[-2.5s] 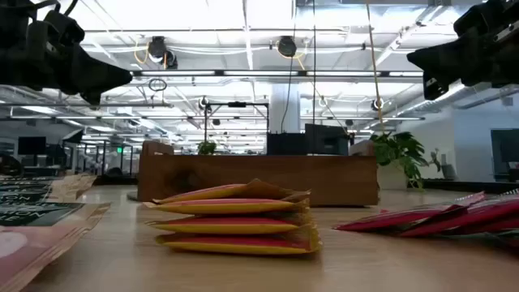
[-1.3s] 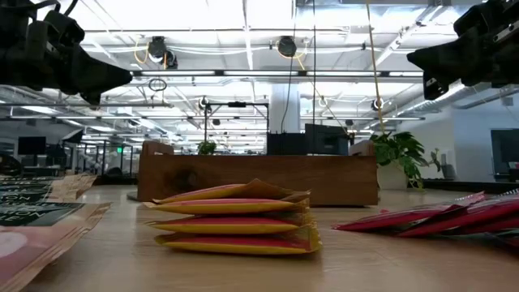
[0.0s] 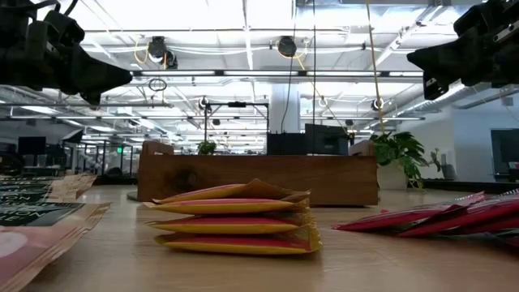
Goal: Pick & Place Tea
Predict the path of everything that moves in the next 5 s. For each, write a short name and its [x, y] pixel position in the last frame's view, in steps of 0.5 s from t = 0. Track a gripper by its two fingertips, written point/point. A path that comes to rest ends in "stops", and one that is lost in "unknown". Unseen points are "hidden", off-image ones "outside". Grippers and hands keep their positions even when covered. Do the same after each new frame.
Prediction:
left gripper: [131, 77]/[96, 104] [131, 77]/[96, 104] [131, 77]/[96, 104] [131, 77]/[96, 104] [131, 77]/[96, 104] [131, 77]/[96, 104] [131, 73]/[96, 105] [130, 62]/[99, 101] [155, 43]/[126, 81] [198, 21]/[168, 54] [244, 3]/[211, 33]
right gripper: [408, 57]/[428, 99] [408, 57]/[428, 99] [408, 57]/[428, 99] [408, 57]/[428, 99] [408, 57]/[428, 99] [408, 57]/[428, 99] [407, 43]/[428, 92] [410, 35]/[428, 85] outside outside outside

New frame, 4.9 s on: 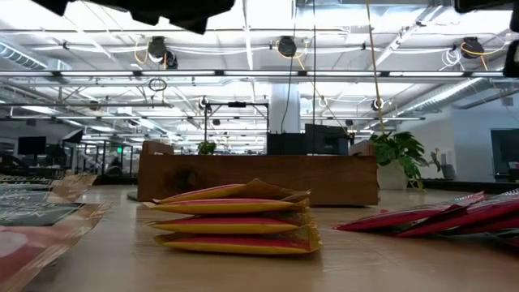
red strawberry tea packet: [496, 217] [496, 217] [496, 217] [496, 217] [496, 217] [496, 217] [494, 217] [490, 216] [481, 222] stops
red strawberry tea packet: [396, 219] [396, 219] [396, 219] [396, 219] [396, 219] [394, 219] [390, 218] [374, 218] [365, 217] stops
red strawberry tea packet: [456, 218] [456, 218] [456, 218] [456, 218] [456, 218] [454, 218] [450, 218] [428, 218] [414, 219] stops
left gripper: [233, 2]/[201, 32] [281, 26]/[272, 32] [339, 89]/[343, 84] [333, 97]/[338, 91] [334, 97]/[339, 90] [333, 99]/[338, 92] [333, 100]/[338, 93] [334, 101]/[339, 95] [335, 104]/[340, 98] [381, 120]/[388, 111] [438, 139]/[448, 126]

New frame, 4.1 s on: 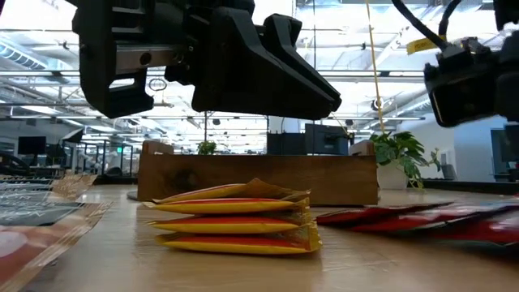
yellow-orange tea packet: [227, 193] [227, 193] [227, 193] [227, 193] [227, 193] [227, 193] [224, 193] [221, 192] [217, 191] stops
red strawberry tea packet: [363, 217] [363, 216] [362, 216] [362, 216] [360, 216] [356, 216] [353, 215] [350, 214] [347, 213] stops
left gripper: [336, 105]/[341, 99] [393, 124]/[400, 114] [449, 143]/[460, 129] [495, 170]/[501, 155] [515, 195]/[517, 182] [506, 214]/[516, 203] [509, 220]/[517, 209] [514, 224]/[517, 213] [517, 227]/[517, 216] [517, 227]/[517, 216] [517, 204]/[505, 197]

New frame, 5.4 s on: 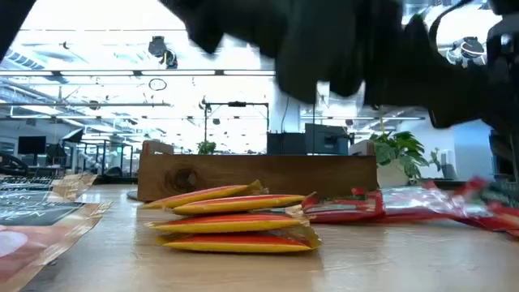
red strawberry tea packet: [490, 208] [483, 166] [413, 137] [343, 107] [328, 133] [327, 138] [326, 156] [326, 161] [326, 165] stops
red strawberry tea packet: [417, 204] [422, 219] [424, 218] stops
left gripper: [507, 109]/[448, 123] outside outside [192, 55]/[176, 73] [184, 60]/[169, 76] [181, 62]/[168, 77] [179, 66]/[166, 80] [179, 67]/[166, 80] [179, 68]/[165, 82] [179, 71]/[165, 86] [143, 90]/[145, 84]
right gripper: outside [517, 158]/[517, 150] [439, 125]/[436, 119] [359, 93]/[355, 88] [343, 120]/[339, 115] [340, 126]/[336, 122] [336, 147]/[331, 143] [336, 145]/[328, 141] [327, 132]/[321, 127] [284, 78]/[293, 67] [253, 76]/[265, 69]

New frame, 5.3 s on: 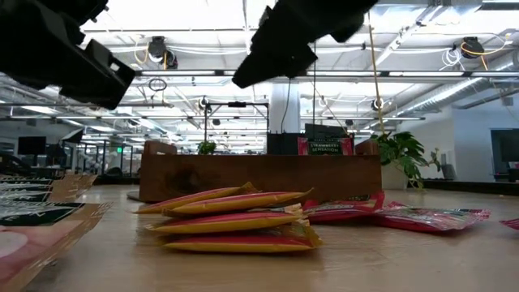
red strawberry tea packet: [325, 165] [325, 165] [329, 167] [328, 169] [332, 171] [340, 172] [334, 174] [324, 177] hidden hidden hidden
yellow-orange tea packet: [202, 198] [202, 198] [202, 198] [214, 198] [231, 200] [237, 202] [237, 202] [240, 202] [247, 202] [247, 202] hidden
yellow-orange tea packet: [237, 203] [237, 203] [237, 203] [242, 200] [254, 198] [259, 198] [259, 198] [261, 200] [264, 205] [264, 205] [283, 200]
yellow-orange tea packet: [229, 221] [229, 221] [229, 221] [236, 222] [254, 223] [266, 223] [268, 223] [270, 224] [272, 226] [272, 226] [299, 228]
yellow-orange tea packet: [239, 241] [239, 241] [239, 241] [247, 243] [266, 246] [279, 248] [282, 248] [284, 249] [286, 250] [286, 250] [310, 259]
red strawberry tea packet: [427, 217] [427, 217] [427, 217] [427, 217] [427, 217] [427, 217] [427, 217] [427, 217] [429, 217] [422, 216] [413, 214]
wooden tea box: [260, 177] [260, 177] [262, 177] [260, 179] [264, 181] [272, 182] [267, 182] [253, 180] [245, 177] [244, 177] [238, 177]
left gripper: [115, 104]/[130, 81] [151, 107]/[157, 97] [165, 159]/[176, 151] [179, 205]/[194, 197] [194, 220]/[210, 210] [203, 219]/[219, 209] [203, 219]/[220, 209] [209, 206]/[224, 197] [210, 167]/[221, 159] [211, 178]/[223, 169] [230, 212]/[246, 200]
right gripper: [235, 83]/[247, 79] [268, 163]/[312, 149] [268, 181]/[312, 171] [260, 188]/[312, 183] [277, 187]/[325, 178] [316, 174]/[356, 159] [335, 160]/[390, 142] [336, 180]/[404, 152] [346, 199]/[418, 160] [347, 209]/[419, 167] [340, 211]/[411, 178]

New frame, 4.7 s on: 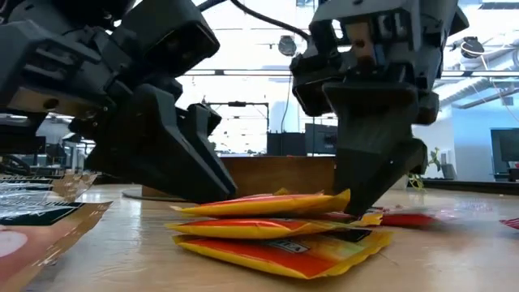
yellow-orange tea packet: [247, 202] hidden hidden hidden [265, 120] [256, 114] [246, 135] [244, 141] [241, 143] [237, 141] hidden
yellow-orange tea packet: [264, 205] [296, 197] [296, 197] [308, 213] [318, 226] stops
yellow-orange tea packet: [272, 226] [316, 230] [316, 230] [332, 228] [345, 226] stops
yellow-orange tea packet: [286, 250] [326, 264] [326, 264] [336, 264] [345, 263] stops
red strawberry tea packet: [345, 214] [349, 213] [341, 209] [334, 208] [328, 207] stops
red strawberry tea packet: [418, 216] [410, 213] [381, 208] [381, 211] stops
wooden tea box: [243, 177] [235, 177] stops
left gripper: [222, 203]/[236, 193] [235, 217]/[253, 204] [235, 217]/[253, 204] [177, 180]/[200, 172] [132, 152]/[157, 146] [135, 159]/[159, 150] [133, 167]/[154, 158] [135, 169]/[156, 159] [138, 170]/[158, 159] [146, 143]/[161, 133] [155, 109]/[165, 101]
right gripper: [350, 217]/[420, 172] [332, 207]/[405, 182] [318, 199]/[388, 178] [304, 143]/[338, 133] [290, 93]/[295, 90] [272, 94]/[277, 91] [259, 124]/[263, 120] [257, 129]/[261, 125] [254, 130]/[259, 127] [247, 109]/[274, 109] [239, 85]/[292, 89]

